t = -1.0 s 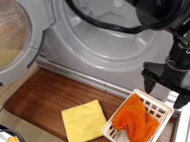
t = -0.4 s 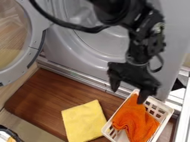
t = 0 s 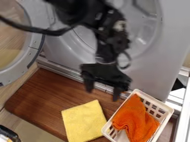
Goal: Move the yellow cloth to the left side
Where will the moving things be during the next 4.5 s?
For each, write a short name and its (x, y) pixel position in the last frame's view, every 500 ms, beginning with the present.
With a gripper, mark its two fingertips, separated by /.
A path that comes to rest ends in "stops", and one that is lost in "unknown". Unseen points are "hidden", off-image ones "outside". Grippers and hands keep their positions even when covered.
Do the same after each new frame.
yellow cloth: (85, 123) (85, 123) (85, 123) (85, 122) (85, 122) (82, 118) (77, 111) (72, 104) (69, 100) (69, 101)
black robot gripper: (89, 92)/(115, 101) (77, 110)/(101, 116) (75, 117)/(97, 123) (75, 120)/(96, 125) (75, 123)/(95, 127) (72, 118)/(91, 122) (66, 109)/(85, 112) (61, 99)/(80, 102) (58, 93)/(76, 95) (57, 91)/(76, 93)

